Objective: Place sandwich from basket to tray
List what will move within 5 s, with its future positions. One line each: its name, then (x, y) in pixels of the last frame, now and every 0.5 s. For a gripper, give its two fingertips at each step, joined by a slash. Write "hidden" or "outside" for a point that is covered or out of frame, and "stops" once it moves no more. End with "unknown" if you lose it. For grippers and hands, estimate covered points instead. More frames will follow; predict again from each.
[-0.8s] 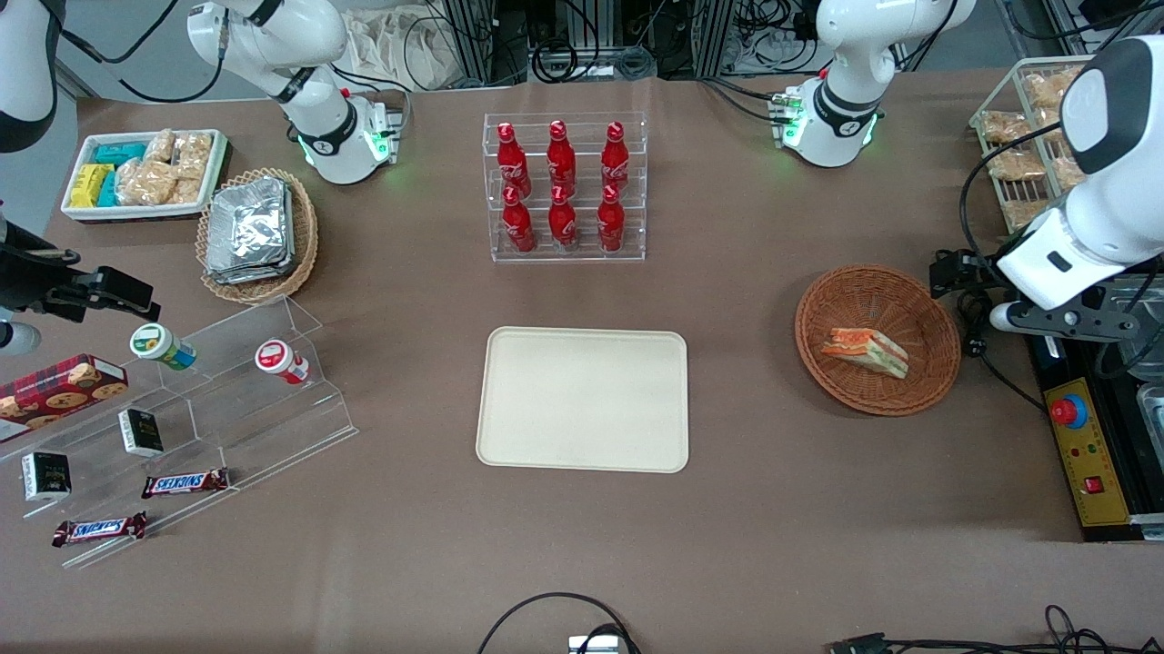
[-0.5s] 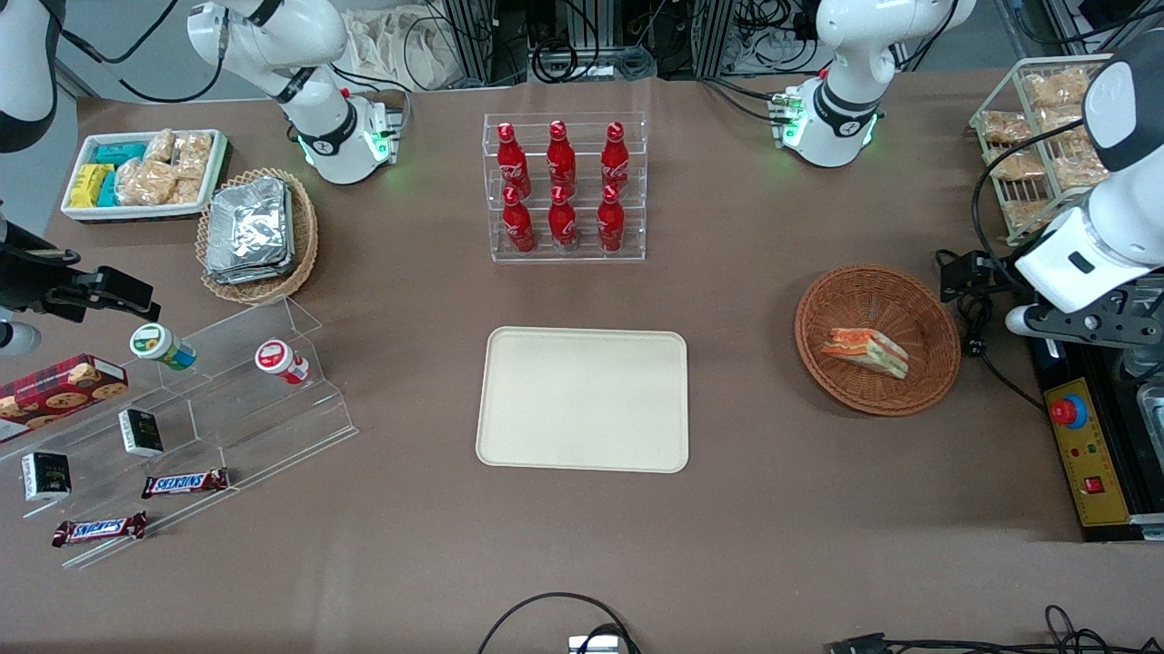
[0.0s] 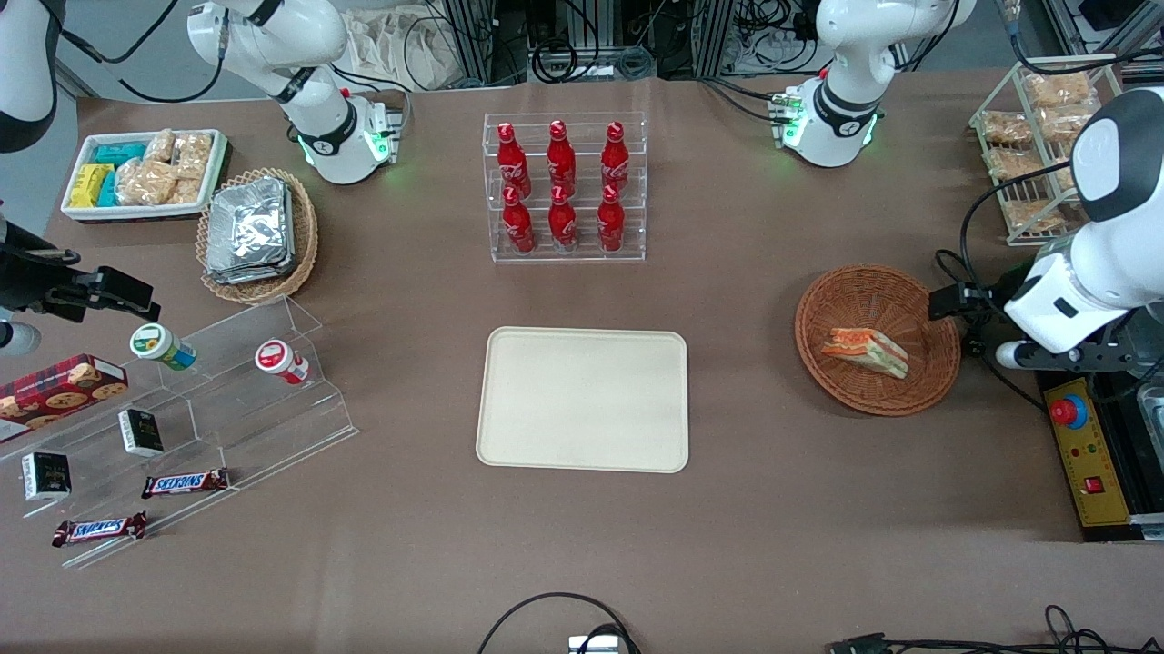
wrapped triangular sandwich: (866, 351) (866, 351) (866, 351) (866, 351) (866, 351) (866, 351) (870, 353) (878, 360) (840, 365) (778, 379) hidden
gripper: (934, 314)/(998, 315) (924, 354)/(959, 315) (890, 369)/(895, 320) (857, 362)/(864, 314) (852, 362)/(859, 315) (854, 364)/(864, 318) (857, 358)/(860, 337) (871, 360)/(872, 348) (856, 362)/(858, 351) (769, 368)/(777, 362) (685, 377)/(694, 376)

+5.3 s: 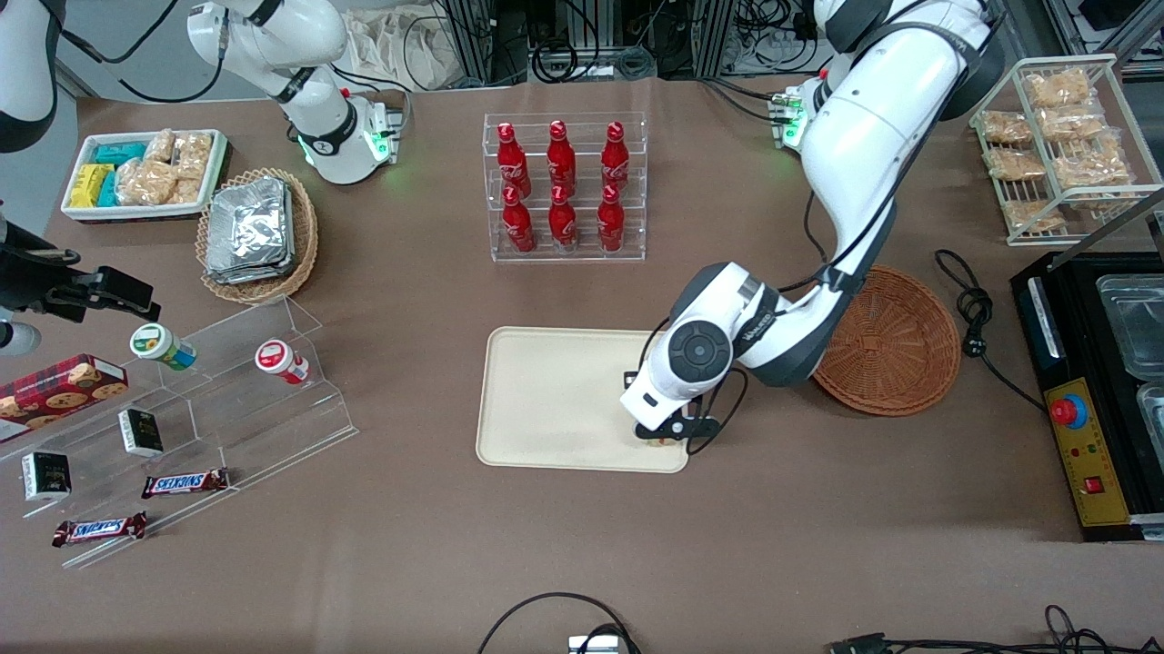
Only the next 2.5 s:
gripper: (654, 386)/(664, 385) (638, 383)/(673, 382) (673, 382)/(727, 377) (757, 343)/(817, 335) (793, 313)/(853, 303) (808, 322)/(868, 311)

